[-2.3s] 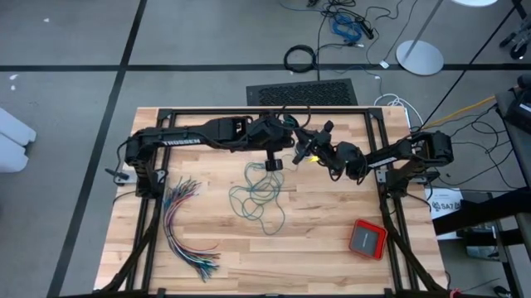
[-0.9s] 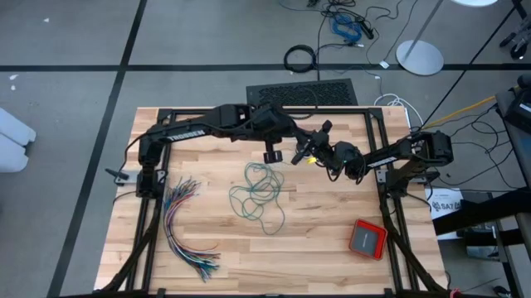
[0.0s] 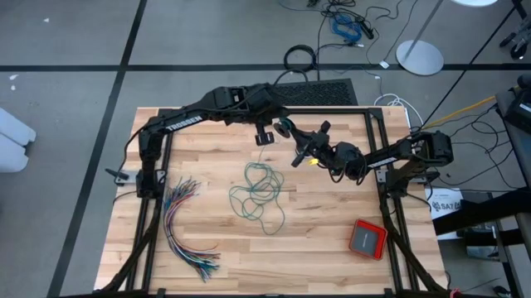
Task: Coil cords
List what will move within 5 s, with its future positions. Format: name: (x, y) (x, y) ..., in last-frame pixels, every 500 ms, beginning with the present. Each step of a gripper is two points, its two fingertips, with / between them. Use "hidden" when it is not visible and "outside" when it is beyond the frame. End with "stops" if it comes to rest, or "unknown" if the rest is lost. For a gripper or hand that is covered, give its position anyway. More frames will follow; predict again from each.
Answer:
robot's left gripper: (271, 116)/(271, 116) (272, 115)/(273, 119) (269, 114)/(269, 118) (267, 118)/(267, 122) (264, 120)/(265, 124) (247, 132)/(248, 135) (262, 135)/(263, 138) (268, 149)/(269, 153) (269, 152)/(271, 156) (269, 152)/(272, 159) (274, 154)/(277, 160)

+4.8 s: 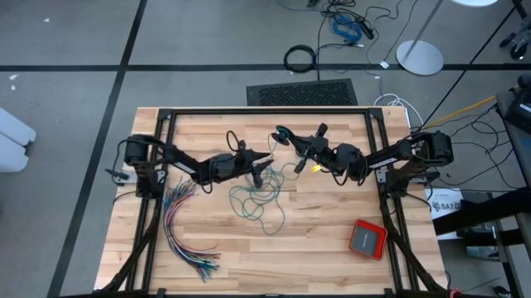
black spool with green wire: (281, 135) (281, 135) (281, 134) (281, 134) (281, 133) (280, 135) (281, 133) (288, 133) (296, 134) stops
robot's left gripper: (271, 155)/(274, 161) (273, 152)/(276, 157) (275, 151)/(275, 151) (284, 147)/(284, 147) (288, 149)/(288, 149) (288, 151)/(289, 152) (284, 149)/(287, 153) (284, 144)/(287, 148) (283, 142)/(286, 147) (285, 146)/(287, 150) (280, 144)/(283, 148)
robot's right gripper: (288, 135)/(288, 135) (288, 135)/(288, 135) (288, 135)/(288, 135) (288, 134)/(288, 134) (287, 134)/(287, 134) (287, 135)/(287, 135) (287, 134)/(287, 134) (293, 132)/(293, 132) (304, 137)/(304, 137) stops

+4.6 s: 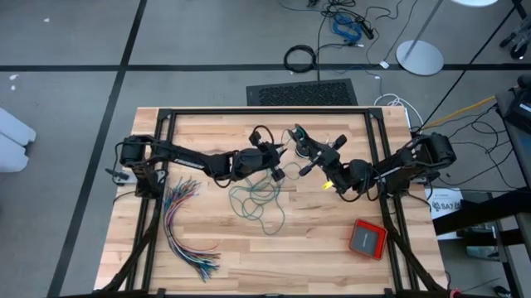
black spool with green wire: (297, 133) (295, 135) (294, 137) (293, 137) (292, 136) (291, 136) (292, 135) (292, 136) (291, 138) (290, 140) (289, 142)
robot's left gripper: (284, 144)/(287, 149) (280, 144)/(283, 148) (282, 149)/(284, 153) (282, 150)/(282, 150) (281, 141)/(281, 141) (291, 142)/(291, 142) (295, 145)/(295, 145) (297, 152)/(297, 152) (296, 150)/(296, 150) (284, 137)/(284, 137) (278, 134)/(278, 135)
robot's right gripper: (305, 136)/(305, 136) (305, 136)/(305, 136) (302, 139)/(302, 139) (302, 138)/(302, 138) (299, 140)/(299, 140) (299, 138)/(299, 138) (299, 137)/(299, 137) (300, 137)/(300, 137) (299, 139)/(299, 139) (297, 142)/(297, 142) (295, 145)/(295, 145)

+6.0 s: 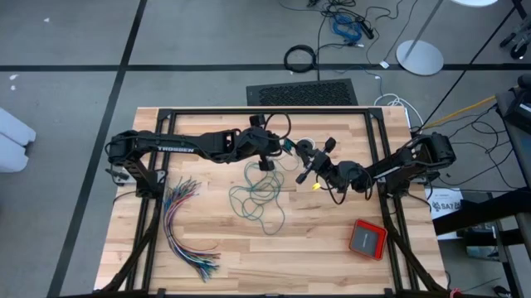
robot's left gripper: (278, 136)/(279, 137) (279, 139)/(279, 140) (277, 141)/(277, 143) (274, 139)/(274, 146) (272, 138)/(273, 145) (273, 143)/(274, 150) (273, 148)/(275, 154) (273, 150)/(275, 156) (276, 152)/(276, 153) (284, 145)/(284, 145) (290, 150)/(290, 150)

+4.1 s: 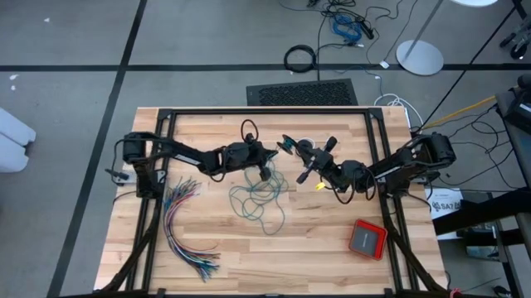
black spool with green wire: (286, 145) (288, 142) (289, 139) (290, 136) (288, 133) (286, 134) (286, 136) (285, 137) (284, 138) (283, 140) (282, 143)
robot's left gripper: (277, 152)/(277, 152) (285, 145)/(285, 145) (291, 150)/(291, 150) (288, 144)/(288, 144) (291, 141)/(291, 141) (289, 146)/(289, 146) (287, 147)/(287, 147) (285, 150)/(285, 150) (289, 148)/(289, 148) (285, 143)/(285, 143) (269, 134)/(269, 134)

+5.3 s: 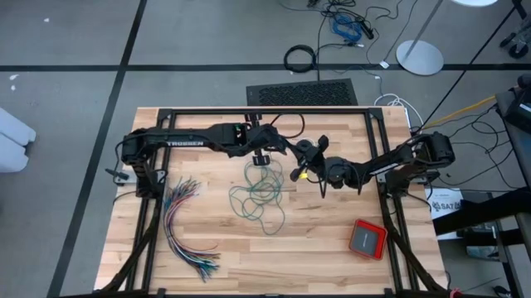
black spool with green wire: (281, 144) (280, 143) (281, 143) (278, 149) (277, 151) (277, 151) (278, 157) (278, 163) (279, 168) stops
robot's left gripper: (267, 133)/(267, 133) (263, 128)/(264, 129) (257, 121)/(257, 122) (258, 145)/(258, 145) (276, 147)/(277, 147) (282, 149)/(282, 149) (283, 156)/(283, 156) (283, 160)/(283, 160) (283, 163)/(283, 164) (283, 163)/(283, 163) (280, 158)/(280, 158)
robot's right gripper: (290, 145)/(290, 145) (290, 144)/(290, 144) (290, 143)/(290, 143) (287, 147)/(287, 147) (286, 151)/(286, 151) (287, 150)/(287, 150) (286, 154)/(286, 154) (287, 164)/(287, 164) (287, 168)/(287, 168) stops

